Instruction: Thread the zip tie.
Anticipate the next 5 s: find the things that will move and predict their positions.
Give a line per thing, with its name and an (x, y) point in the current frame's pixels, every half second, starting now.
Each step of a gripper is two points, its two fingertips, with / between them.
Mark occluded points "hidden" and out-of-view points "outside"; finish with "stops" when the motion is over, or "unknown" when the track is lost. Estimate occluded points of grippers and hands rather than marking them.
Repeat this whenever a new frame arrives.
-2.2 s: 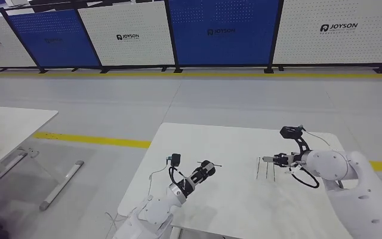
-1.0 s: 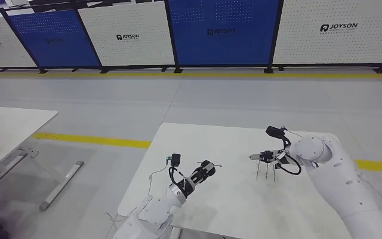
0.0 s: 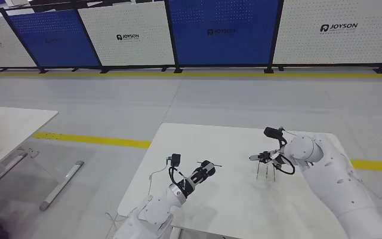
black zip tie: (267, 168) (267, 168) (267, 168) (267, 168) (267, 168) (267, 168) (265, 167) (265, 164) (265, 161) stops
robot's right gripper: (249, 158)/(276, 164) (254, 162)/(273, 166) (259, 165)/(272, 169) (260, 167)/(271, 170) (261, 167)/(269, 169) (261, 168)/(268, 169) (264, 168)/(264, 168) (264, 164)/(264, 164) (264, 162)/(264, 162) stops

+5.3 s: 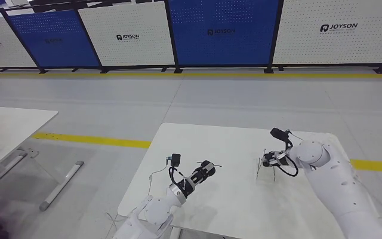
black zip tie: (209, 164) (209, 164) (209, 164) (209, 164) (209, 164) (209, 163) (212, 163) (216, 165) (218, 167) stops
black zip tie: (262, 159) (270, 155) (271, 158) (273, 158) (275, 159) (280, 161) (276, 163) (269, 160) (260, 158) (250, 162) (246, 164)
robot's left gripper: (213, 162)/(213, 162) (213, 162)/(213, 162) (213, 162)/(213, 162) (213, 162)/(213, 162) (213, 162)/(213, 162) (213, 162)/(213, 162) (215, 161)/(215, 161) (223, 165)/(223, 165) stops
robot's right gripper: (261, 160)/(261, 160) (268, 156)/(268, 156) (269, 159)/(269, 159) (271, 154)/(271, 154) (271, 159)/(271, 159) (273, 163)/(273, 163) (273, 163)/(273, 163) (273, 163)/(273, 163) (251, 159)/(251, 159) (249, 159)/(249, 159) (243, 163)/(244, 163)

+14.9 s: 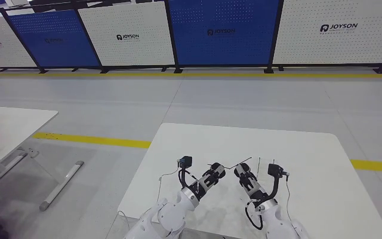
black zip tie: (240, 163) (241, 166) (240, 167) (239, 167) (238, 168) stops
robot's left gripper: (223, 165)/(224, 165) (223, 164)/(223, 164) (225, 165)/(225, 165) (224, 166)/(227, 165) (226, 167)/(226, 167) (227, 167)/(227, 167) (228, 168)/(228, 168) (228, 168)/(228, 168) (226, 168)/(226, 168) (227, 168)/(227, 168) (231, 168)/(231, 168)

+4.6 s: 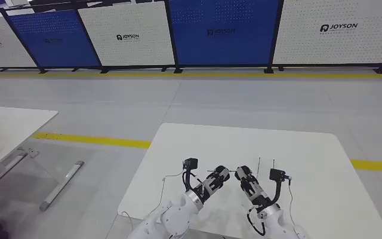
black zip tie: (219, 171) (221, 171) (220, 170) (219, 168) (219, 167) (221, 168) (222, 167) (222, 166) (222, 164) (222, 163) (220, 161)
black zip tie: (238, 171) (239, 170) (239, 170) (237, 168) (238, 167) (240, 168) (241, 168) (241, 166) (240, 164) (240, 163) (238, 160)
robot's left gripper: (228, 168)/(228, 168) (230, 168)/(230, 168) (229, 167)/(229, 167) (226, 165)/(226, 165) (227, 164)/(227, 164) (230, 166)/(230, 166) (221, 166)/(232, 164) (226, 163)/(226, 163) (226, 162)/(226, 162) (226, 160)/(226, 160) (222, 157)/(222, 157)
robot's right gripper: (237, 167)/(237, 167) (237, 166)/(238, 166) (236, 166)/(236, 166) (235, 165)/(237, 165) (235, 165)/(240, 165) (237, 166)/(237, 166) (240, 165)/(240, 165) (239, 164)/(240, 164) (235, 162)/(242, 164) (237, 166)/(255, 169) (241, 169)/(267, 168)

